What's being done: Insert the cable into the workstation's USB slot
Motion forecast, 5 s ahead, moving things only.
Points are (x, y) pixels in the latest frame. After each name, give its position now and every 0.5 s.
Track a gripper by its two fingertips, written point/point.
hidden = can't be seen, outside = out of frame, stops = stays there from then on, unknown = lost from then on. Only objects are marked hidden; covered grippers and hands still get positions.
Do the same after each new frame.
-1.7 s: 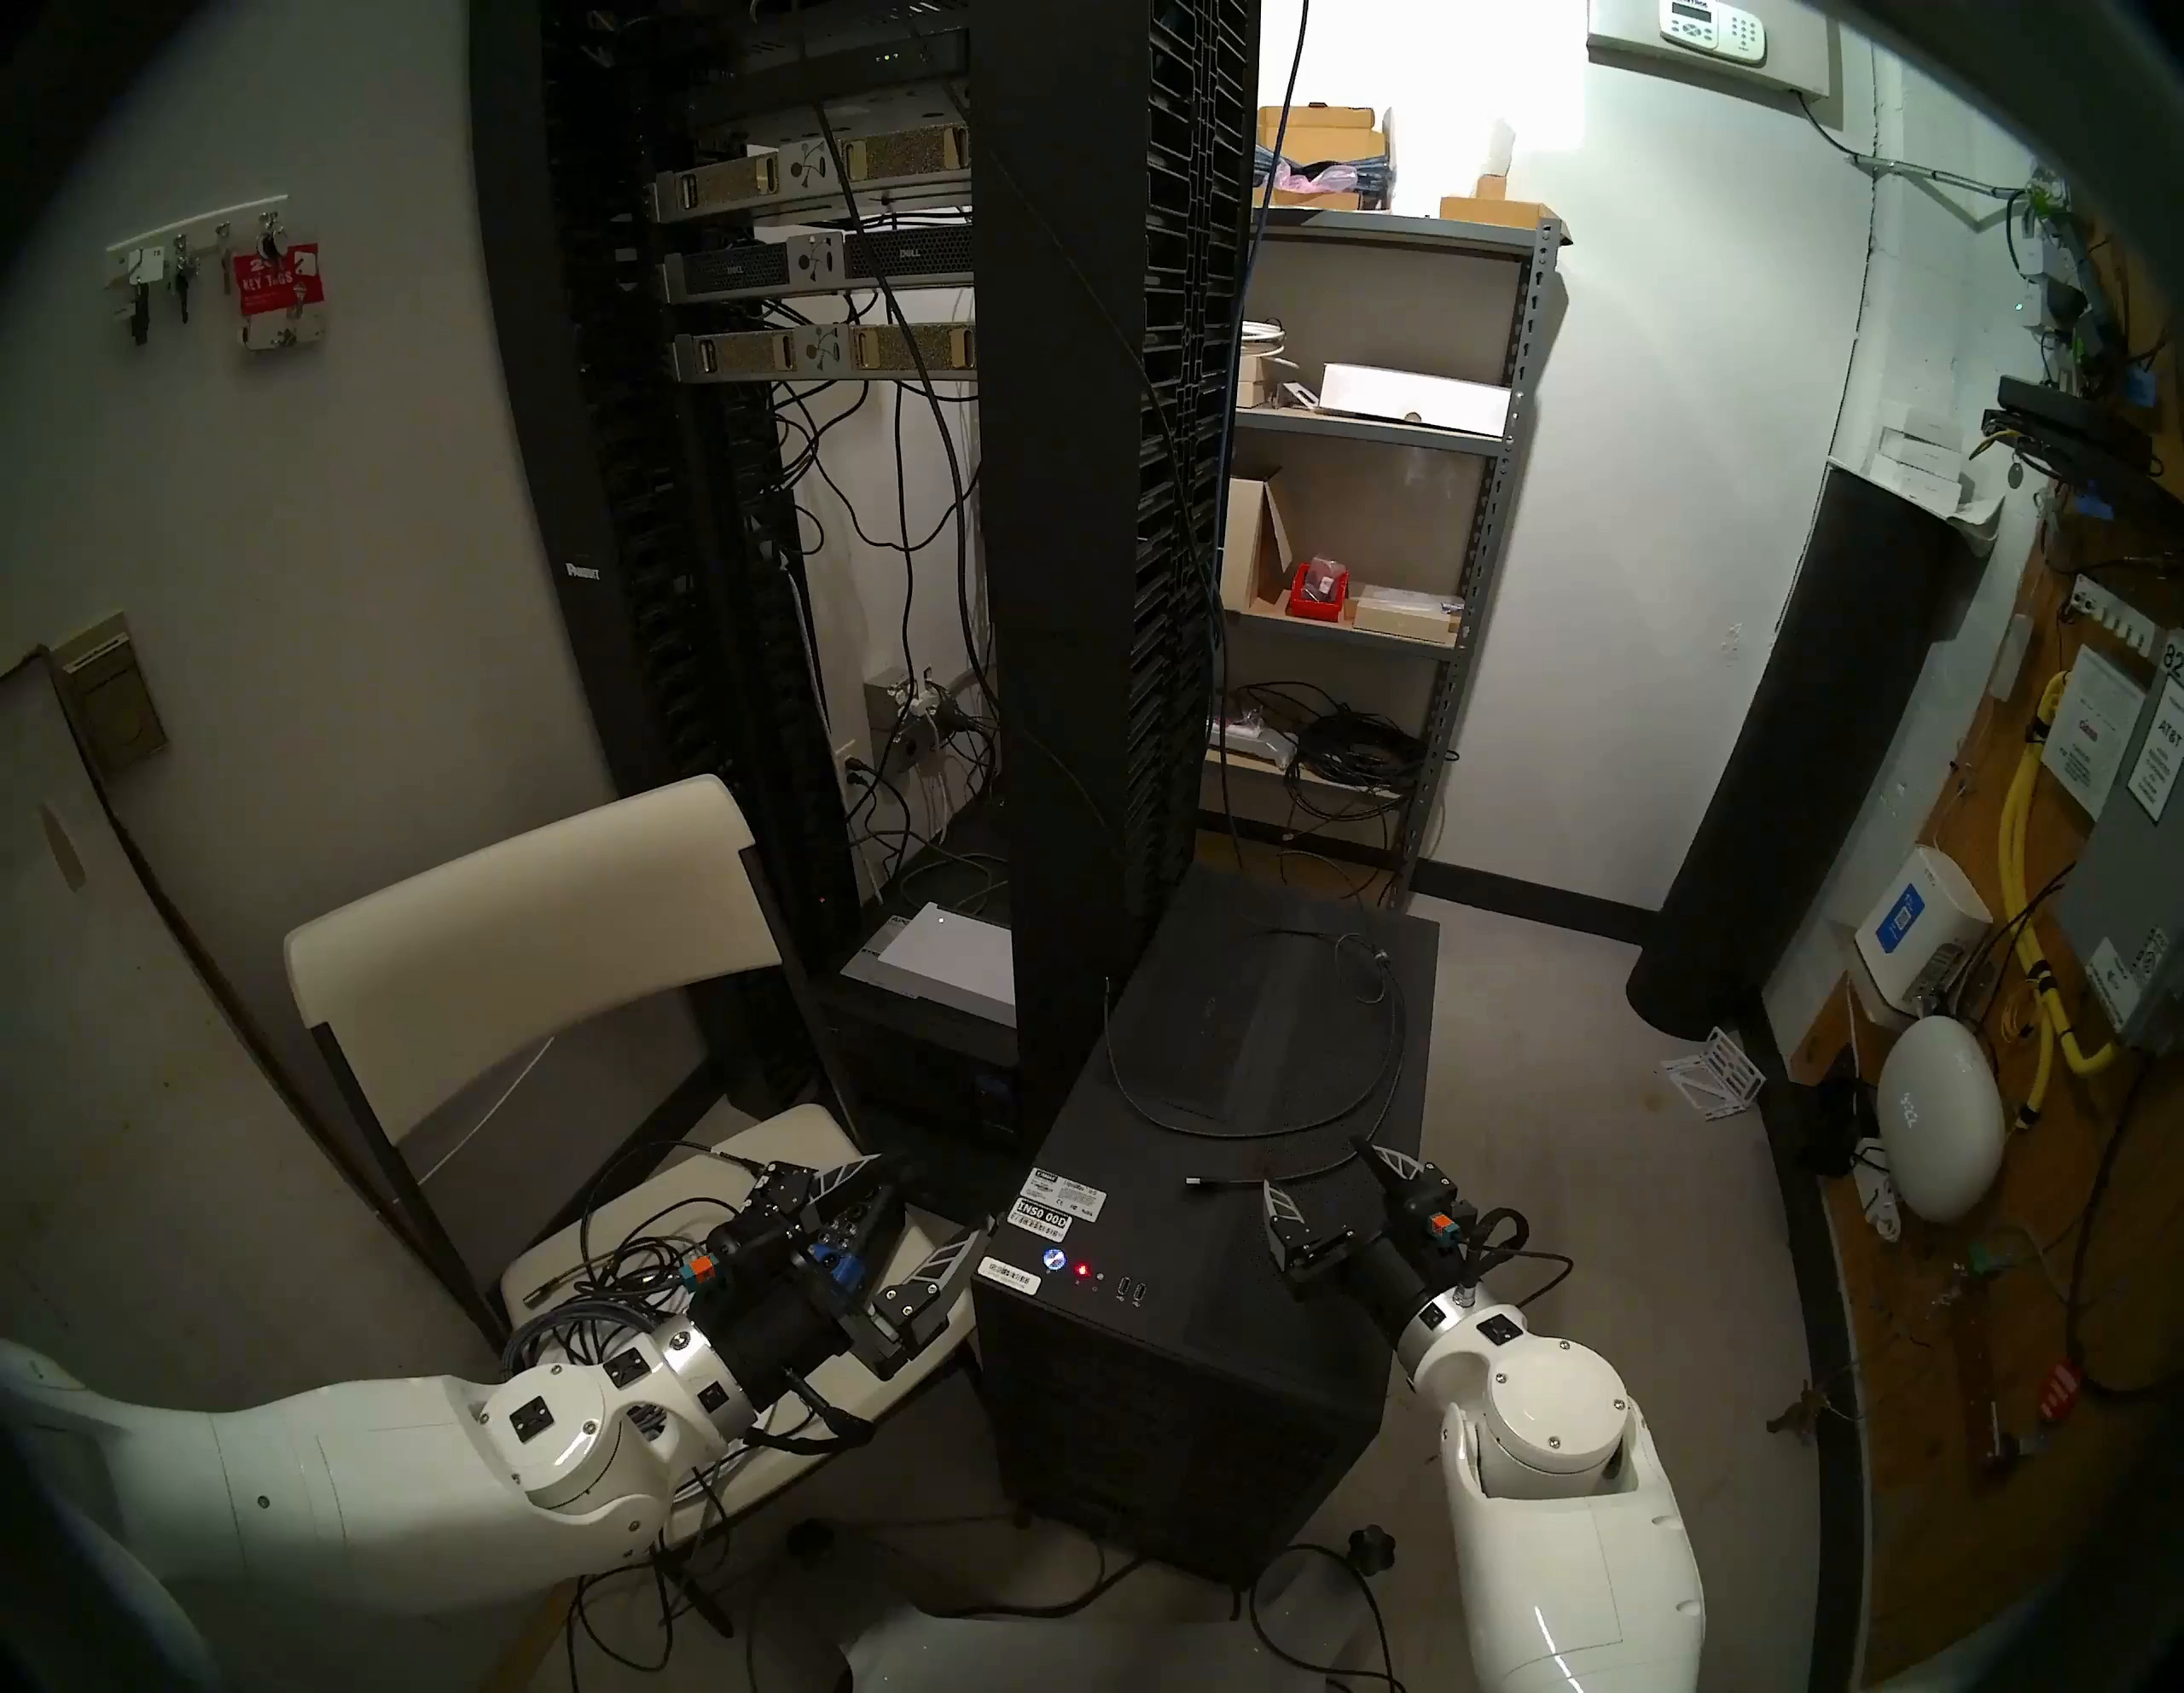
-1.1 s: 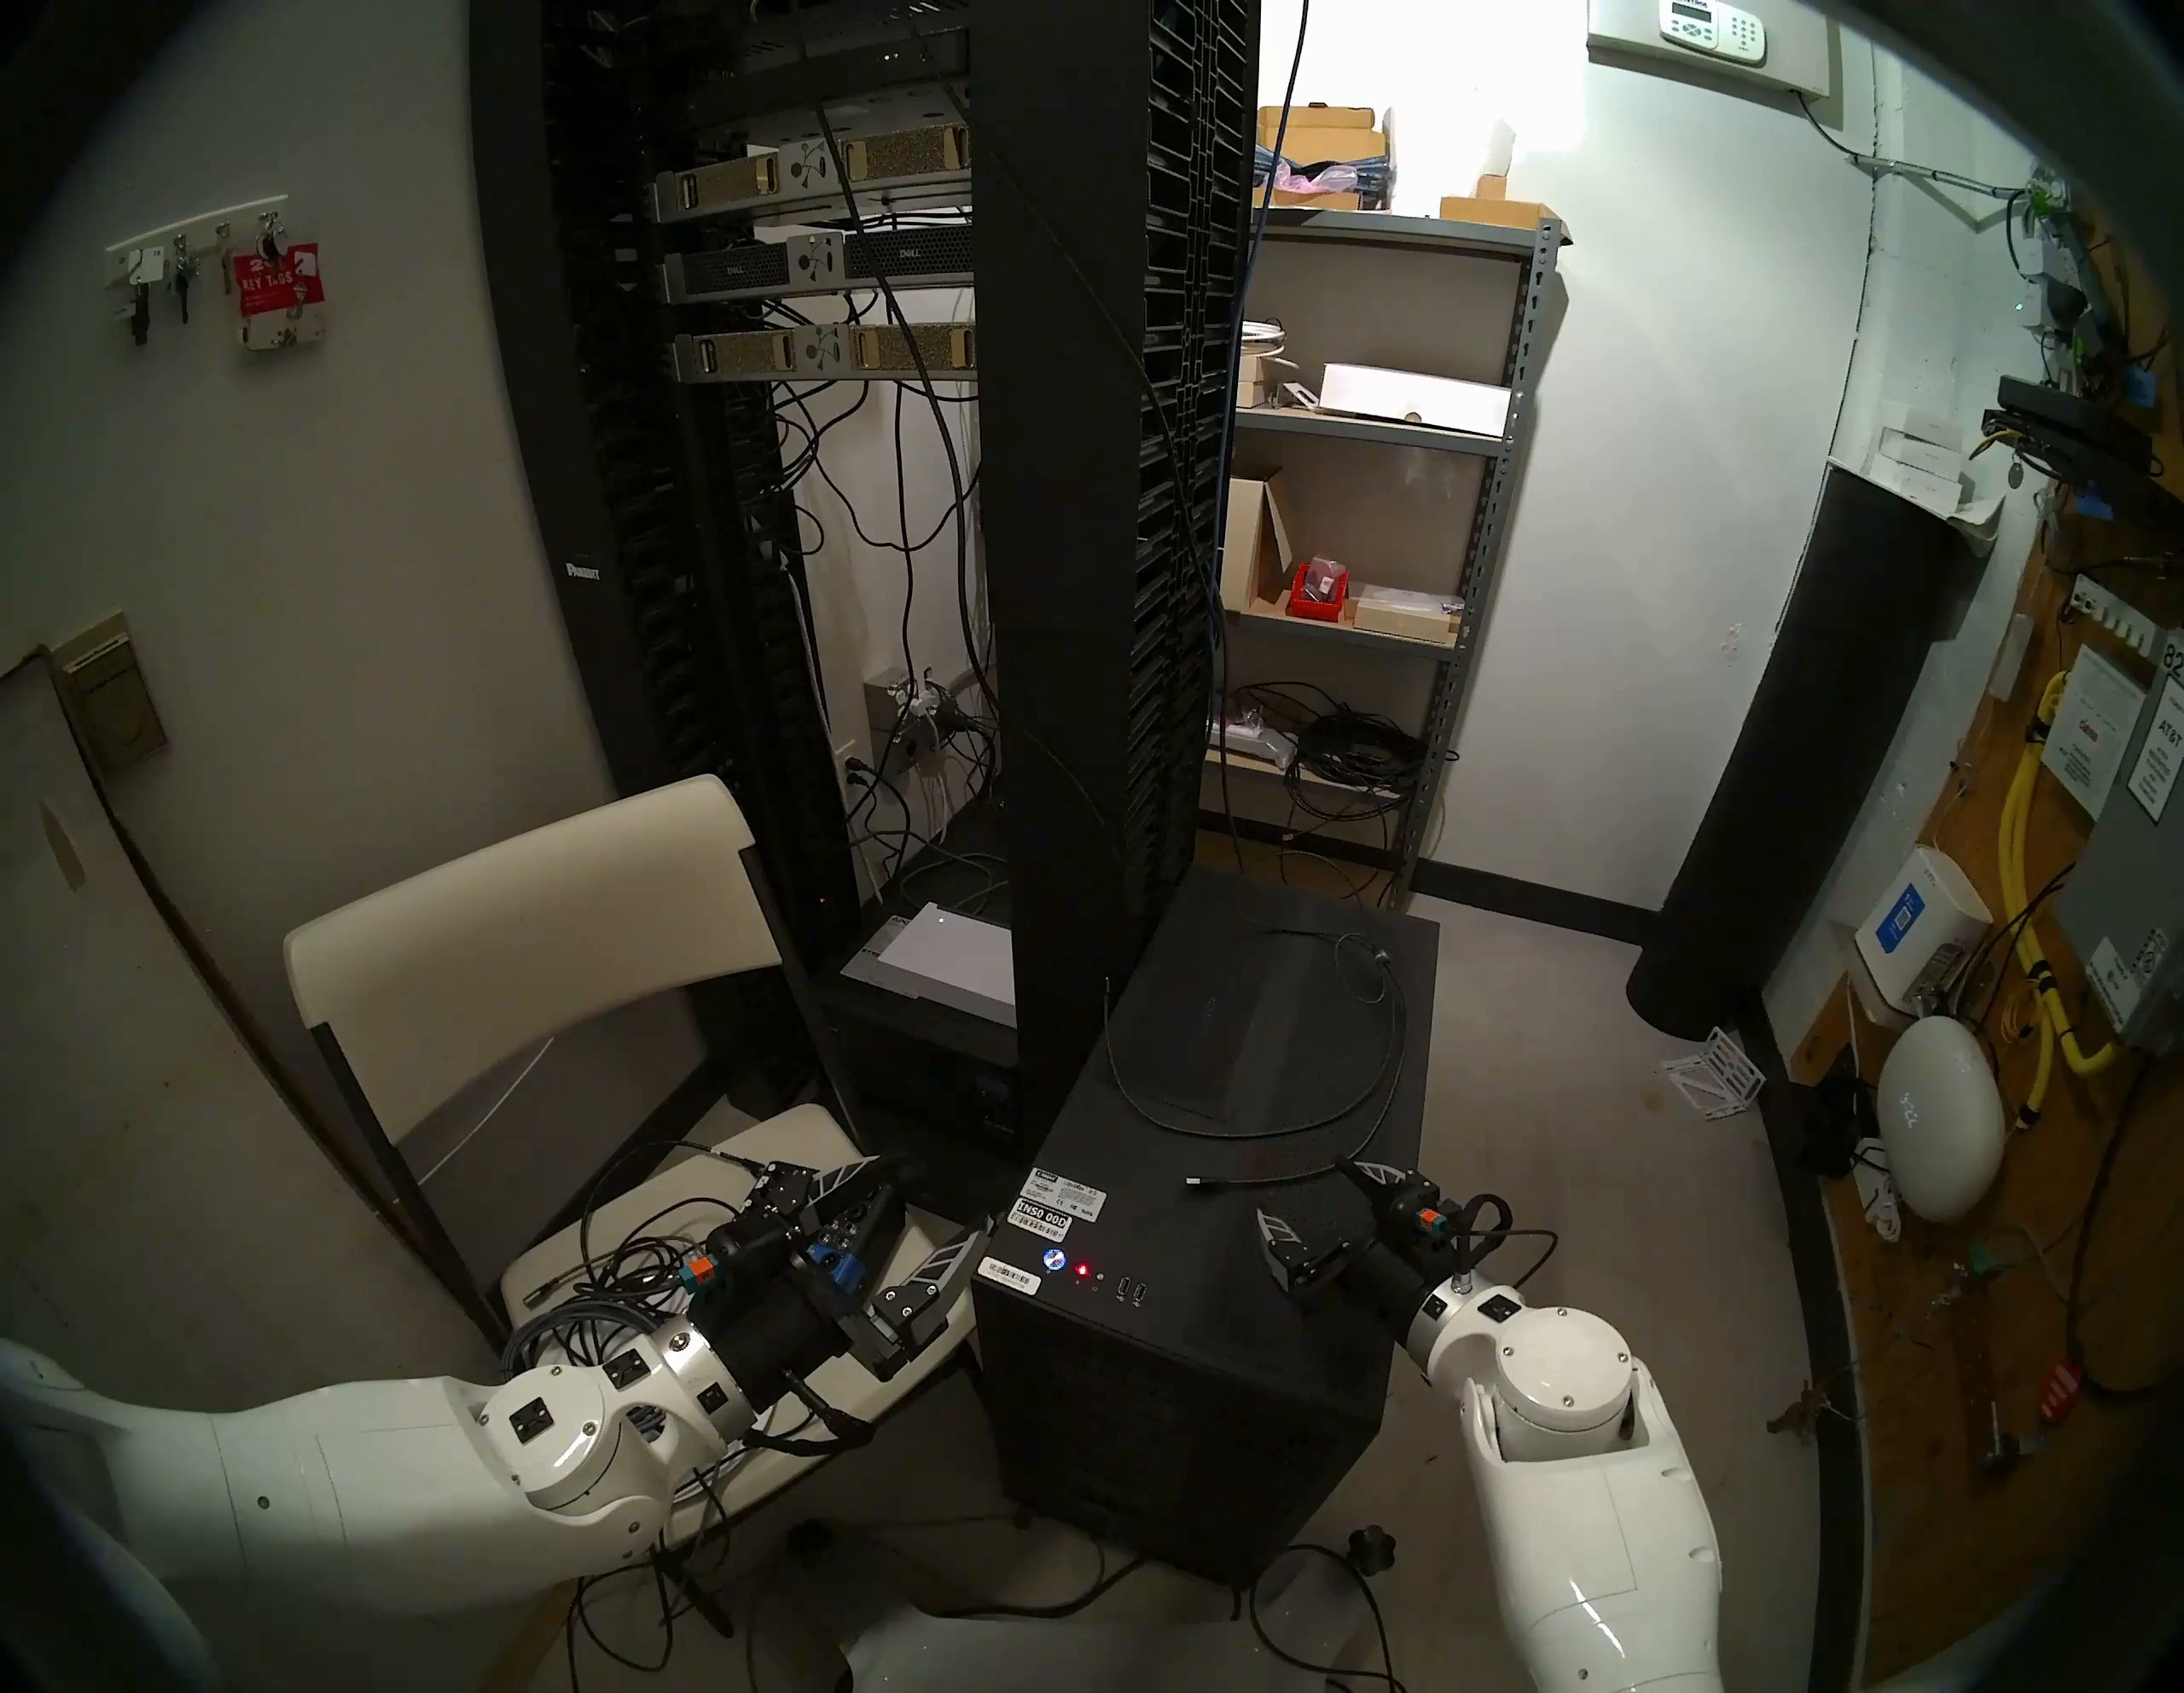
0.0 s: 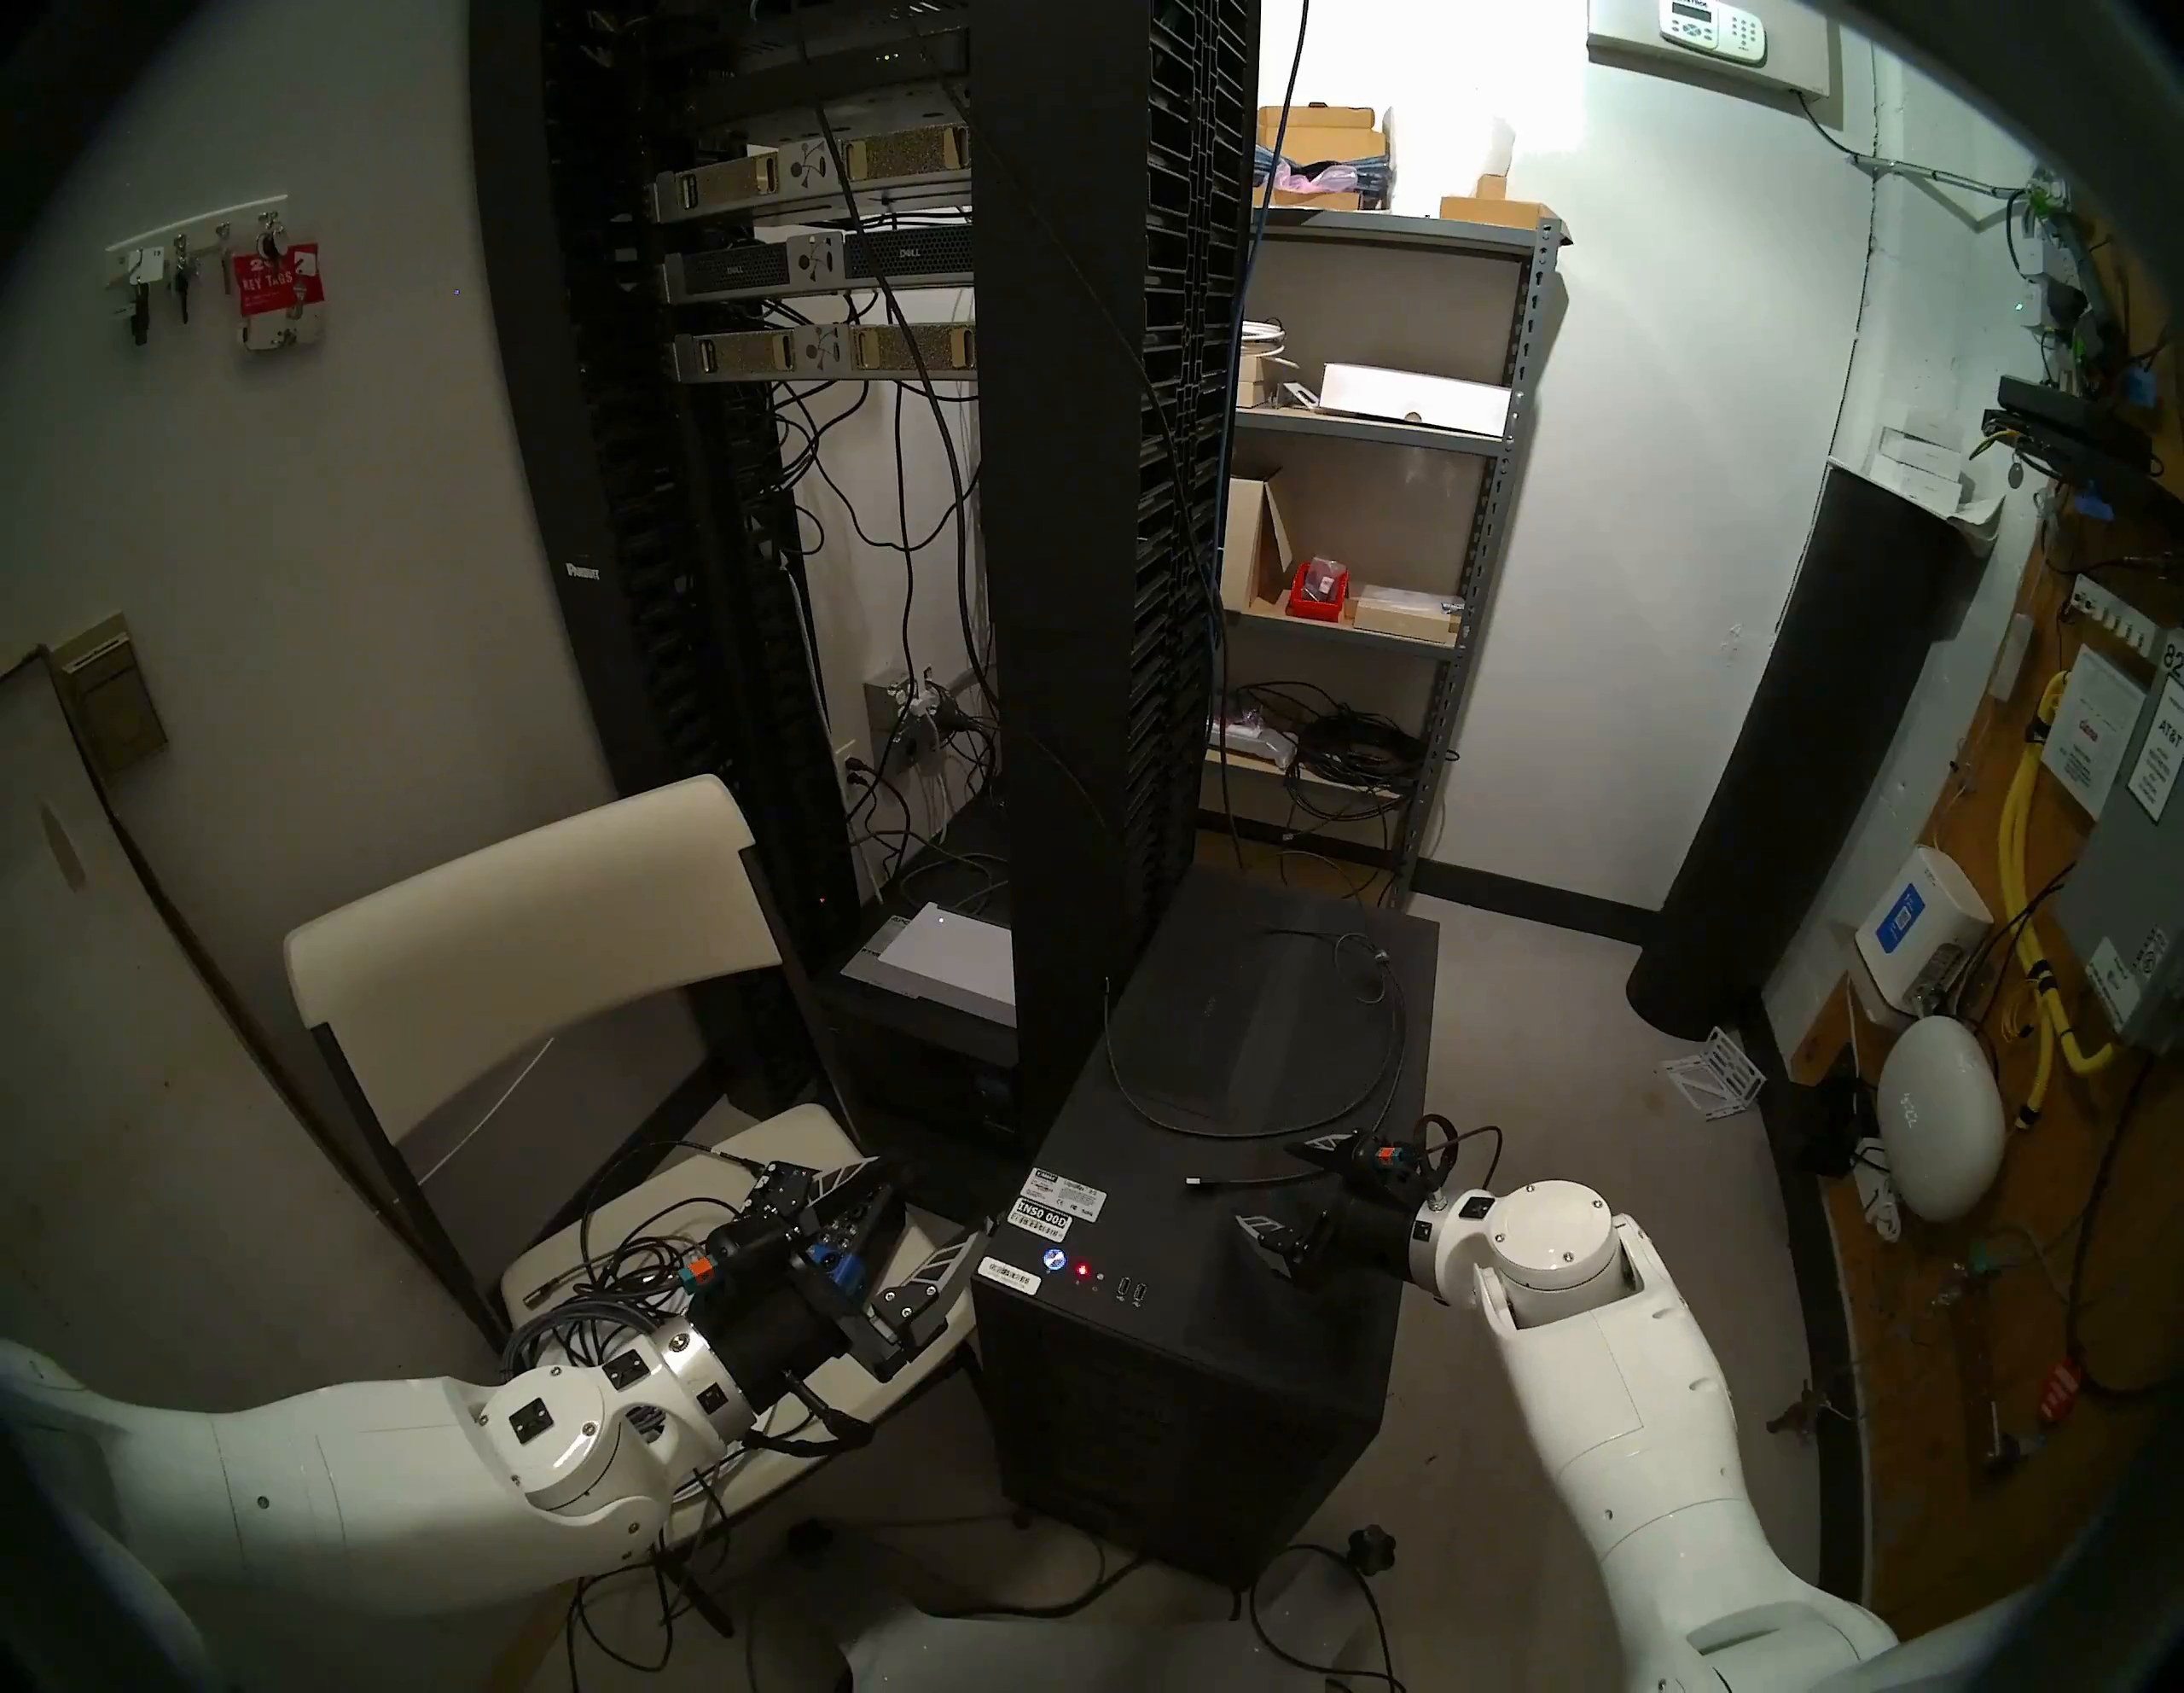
black USB cable: (1266, 1058) (1266, 1058) (1266, 1058) (1266, 1058) (1266, 1058) (1266, 1059) (1266, 1066) (1264, 1079) (1263, 1090) (1257, 1101) (1252, 1111)
robot's left gripper: (903, 1155)/(978, 1213) (903, 1156)/(978, 1213) (903, 1156)/(978, 1213) (903, 1156)/(978, 1213) (903, 1156)/(978, 1213) (903, 1156)/(978, 1213) (902, 1156)/(978, 1213) (902, 1156)/(978, 1213) (903, 1156)/(978, 1213) (903, 1156)/(978, 1214) (978, 1186)/(1053, 1236)
robot's right gripper: (1286, 1149)/(1232, 1207) (1254, 1146)/(1204, 1207) (1231, 1140)/(1193, 1197) (1228, 1156)/(1200, 1204) (1214, 1158)/(1192, 1200) (1210, 1164)/(1196, 1191) (1220, 1186)/(1218, 1189) (1220, 1191)/(1218, 1194) (1226, 1174)/(1224, 1176) (1213, 1185)/(1211, 1188) (1210, 1184)/(1207, 1187)

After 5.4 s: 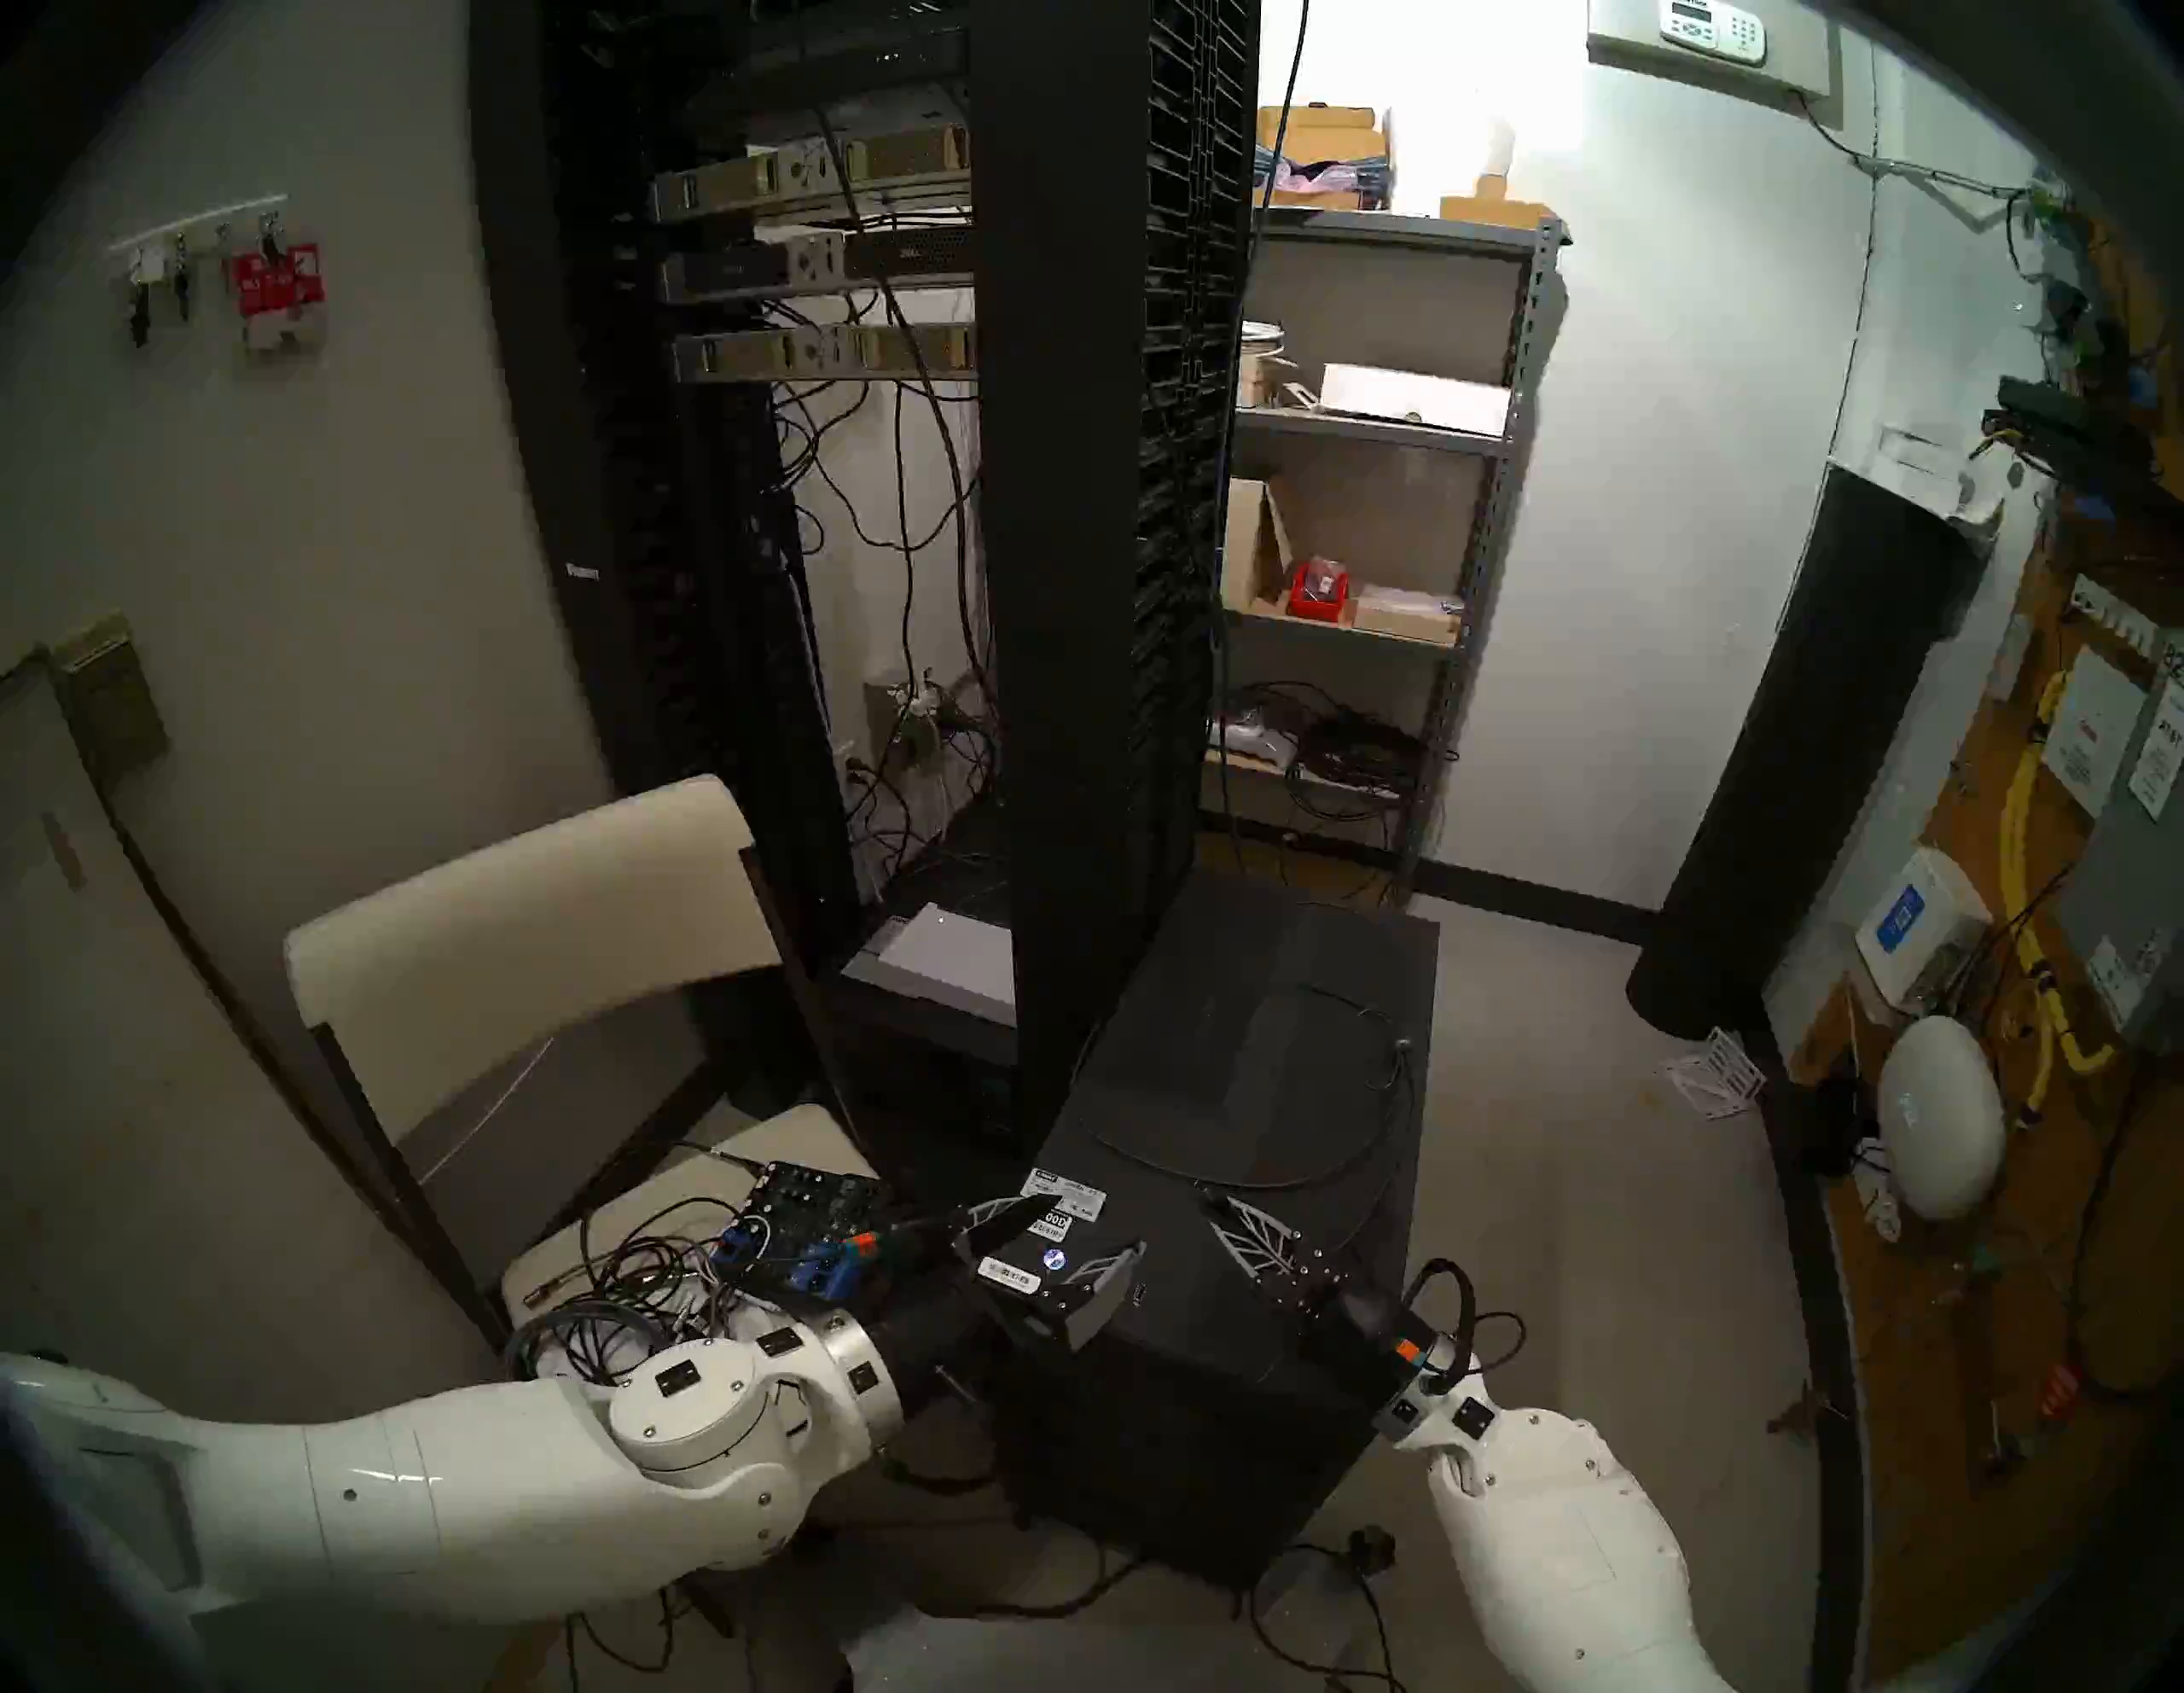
robot's left gripper: (1054, 1196)/(1130, 1236) (1110, 1193)/(1186, 1224) (1168, 1233)/(1174, 1236) (1170, 1200)/(1173, 1201) (1171, 1188)/(1174, 1188) (1160, 1194)/(1163, 1195) (1145, 1202)/(1148, 1202) (1144, 1202)/(1147, 1203) (1158, 1202)/(1160, 1203) (1132, 1167)/(1135, 1168) (1141, 1184)/(1144, 1184)
robot's right gripper: (1209, 1196)/(1207, 1199) (1222, 1215)/(1219, 1218) (1223, 1205)/(1221, 1208) (1203, 1208)/(1201, 1211) (1201, 1217)/(1198, 1220) (1186, 1224)/(1184, 1227) (1166, 1228)/(1164, 1232) (1162, 1224)/(1160, 1228) (1163, 1208)/(1161, 1212) (1166, 1211)/(1164, 1215) (1182, 1214)/(1180, 1218)

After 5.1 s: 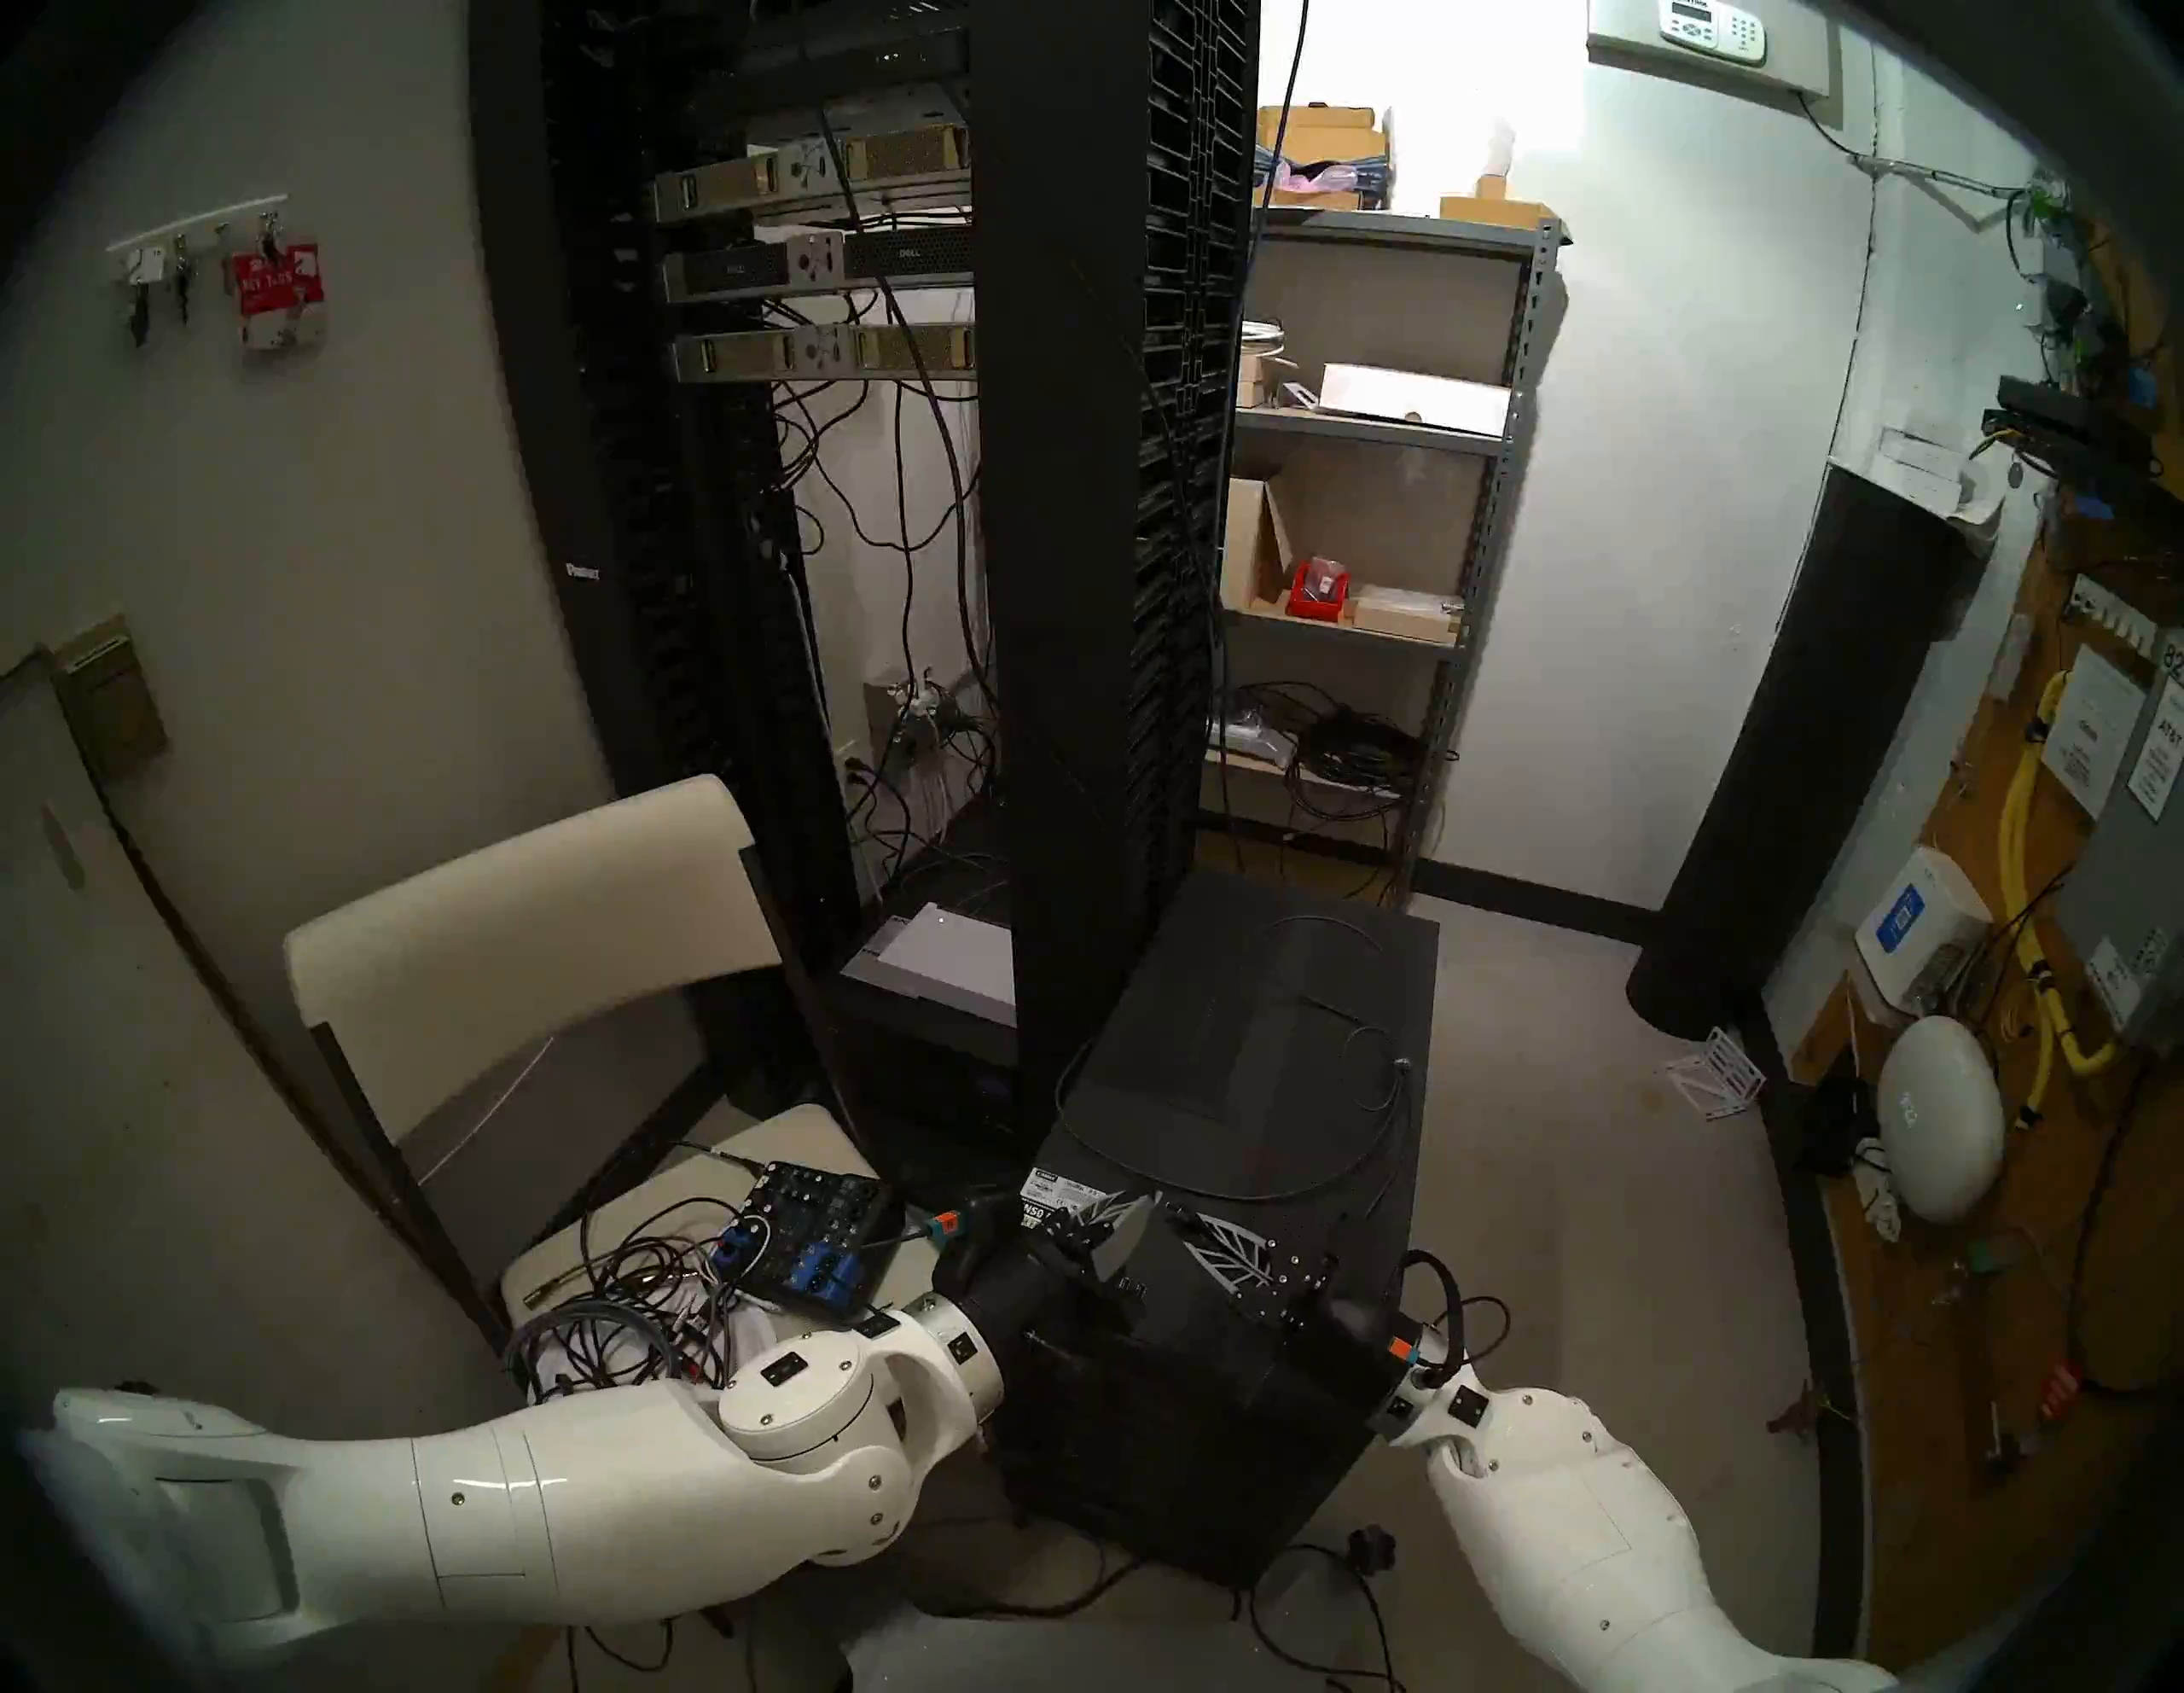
black USB cable: (1242, 1130) (1239, 1130) (1239, 1130) (1239, 1130) (1241, 1127) (1241, 1132) (1239, 1140) (1249, 1113) (1251, 1090) stops
robot's left gripper: (1148, 1190)/(1151, 1190) (1149, 1191)/(1152, 1191) (1142, 1191)/(1145, 1192) (1151, 1192)/(1154, 1192) (1087, 1130)/(1090, 1130) (1036, 1142)/(1039, 1143) (1061, 1148)/(1064, 1149) (1070, 1151)/(1073, 1151) (1071, 1151)/(1074, 1152) (1046, 1144)/(1106, 1158) (1038, 1138)/(1118, 1158)
robot's right gripper: (1177, 1214)/(1175, 1217) (1164, 1211)/(1162, 1214) (1151, 1217)/(1149, 1220) (1143, 1229)/(1141, 1232) (1188, 1214)/(1185, 1218) (1205, 1213)/(1203, 1216) (1211, 1218)/(1208, 1221) (1221, 1189)/(1219, 1192) (1232, 1179)/(1231, 1182) (1211, 1185)/(1210, 1188) (1208, 1182)/(1208, 1185)

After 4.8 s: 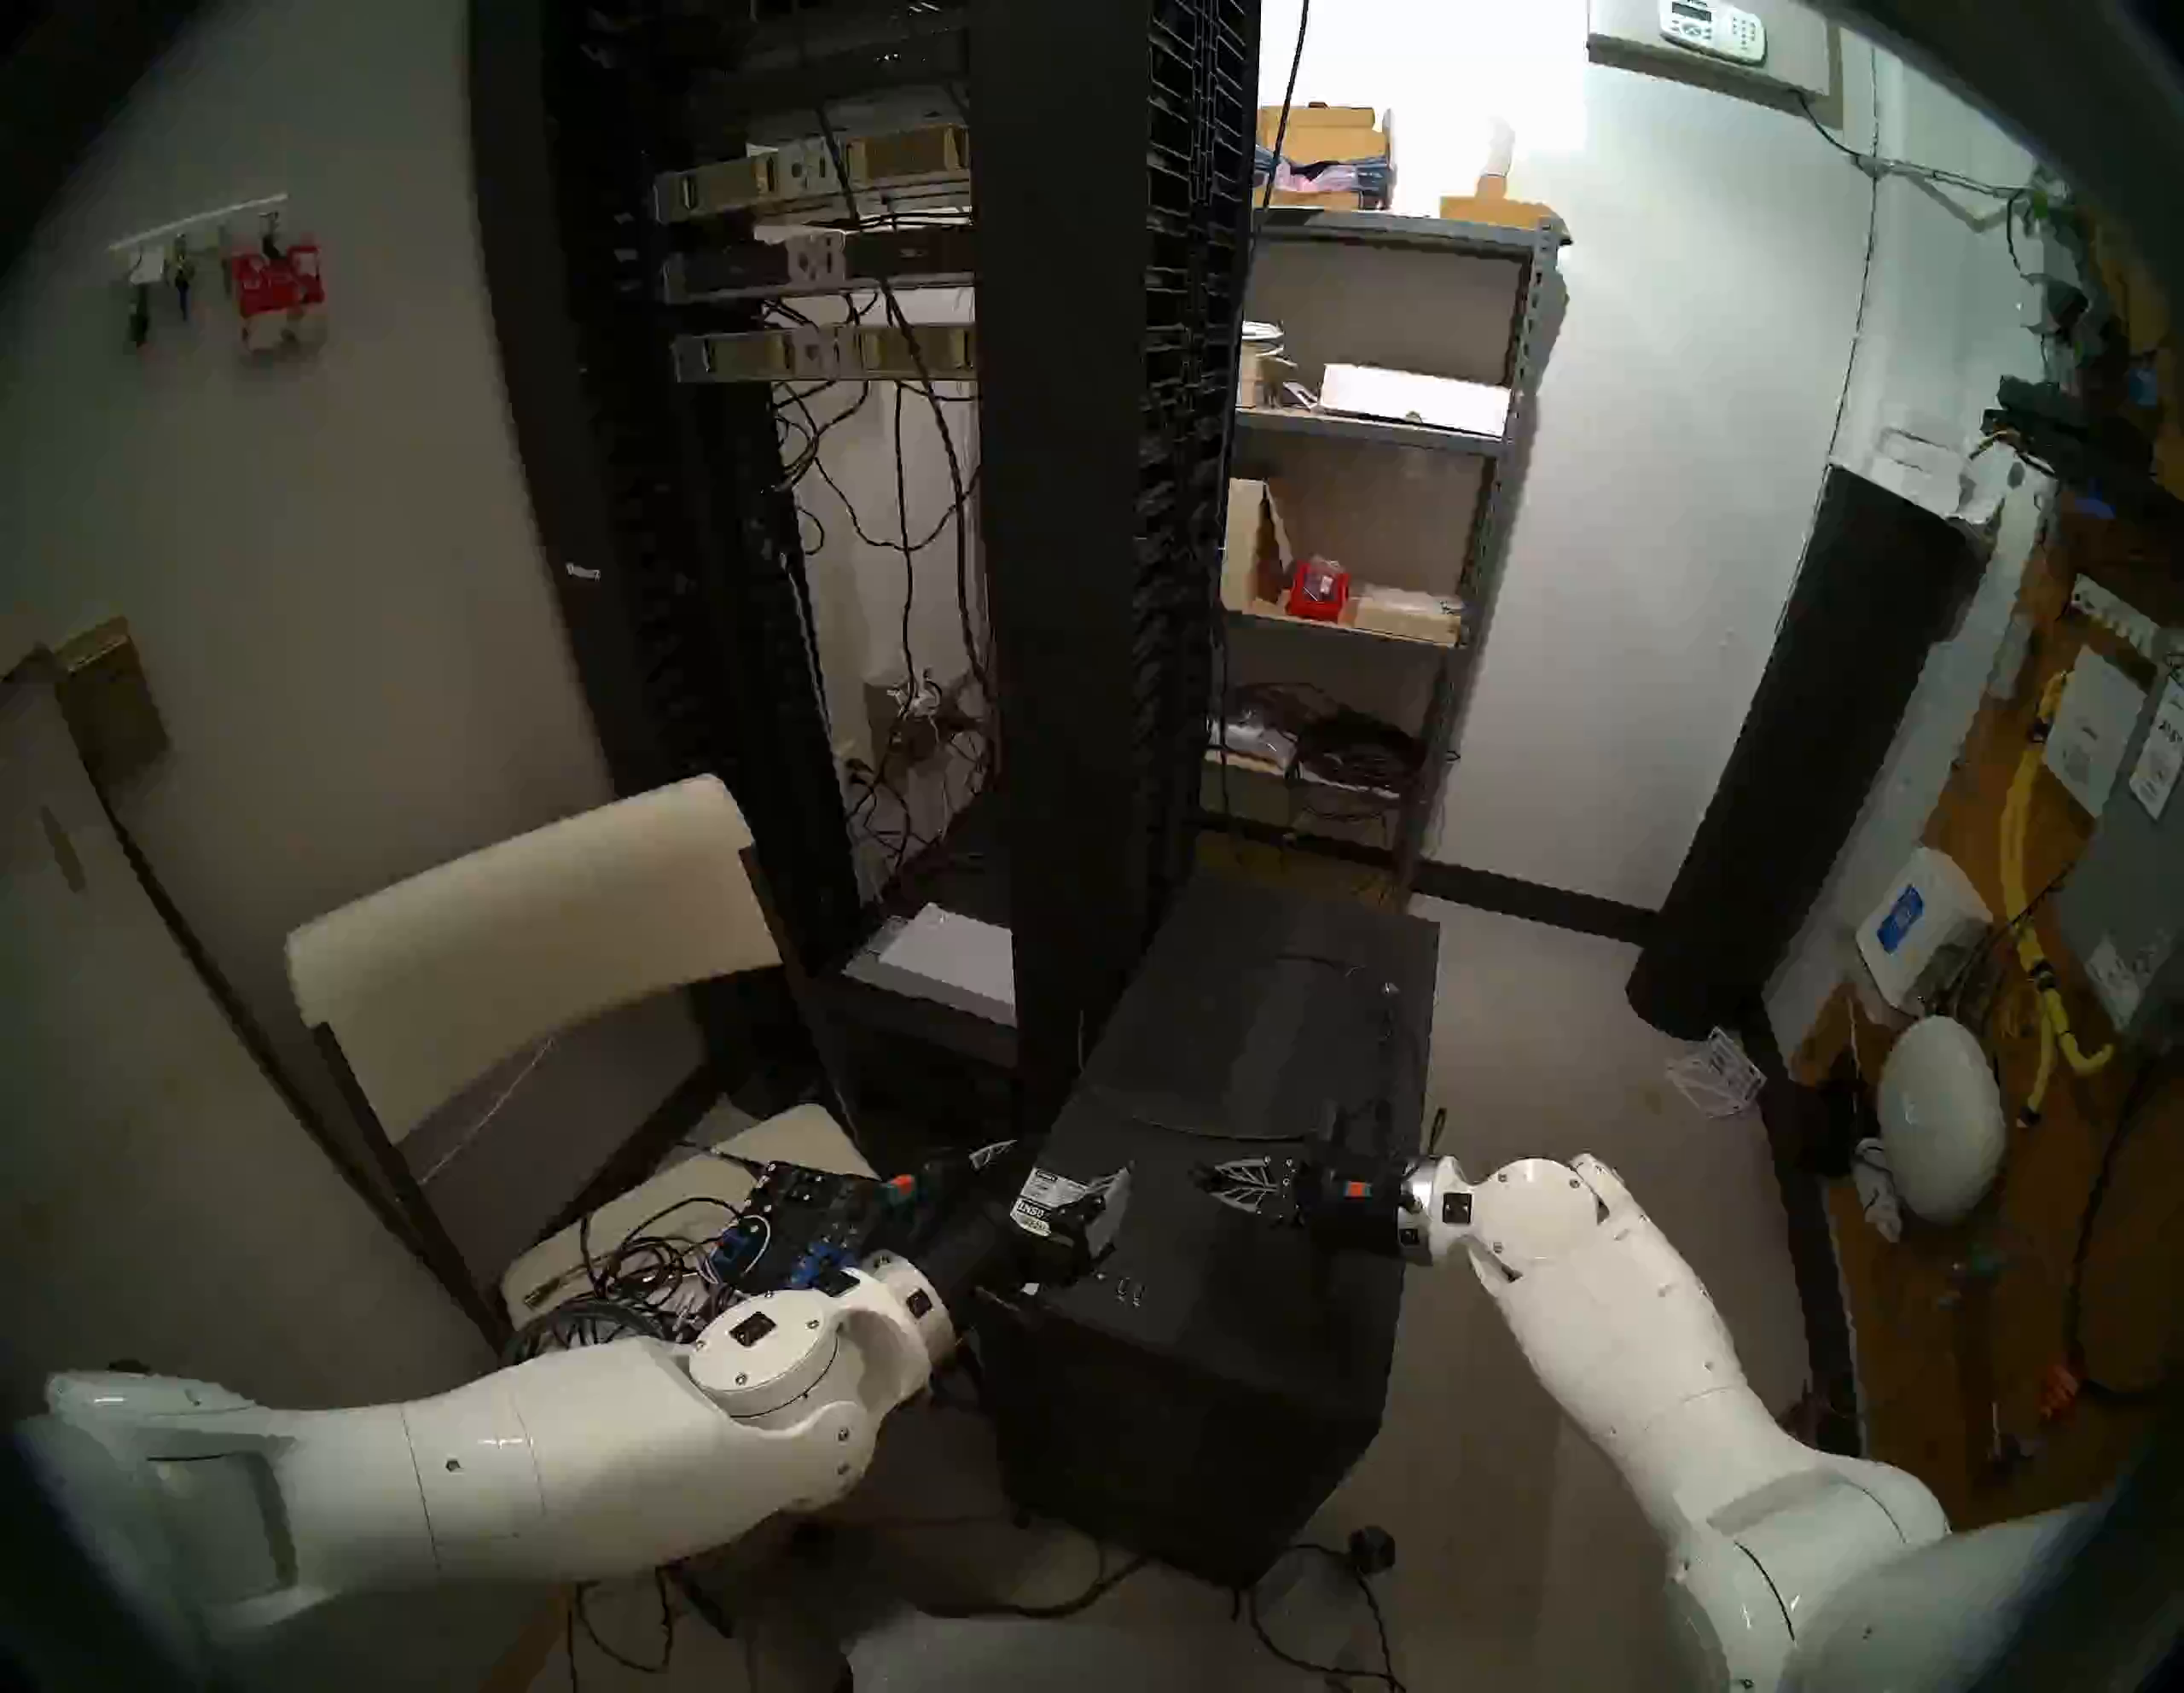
robot's left gripper: (1041, 1137)/(1121, 1158) (1022, 1140)/(1103, 1156) (990, 1145)/(1069, 1155) (967, 1153)/(1044, 1160) (961, 1148)/(1038, 1154) (960, 1139)/(1037, 1143) (956, 1136)/(1032, 1138) (961, 1132)/(1037, 1134) stops

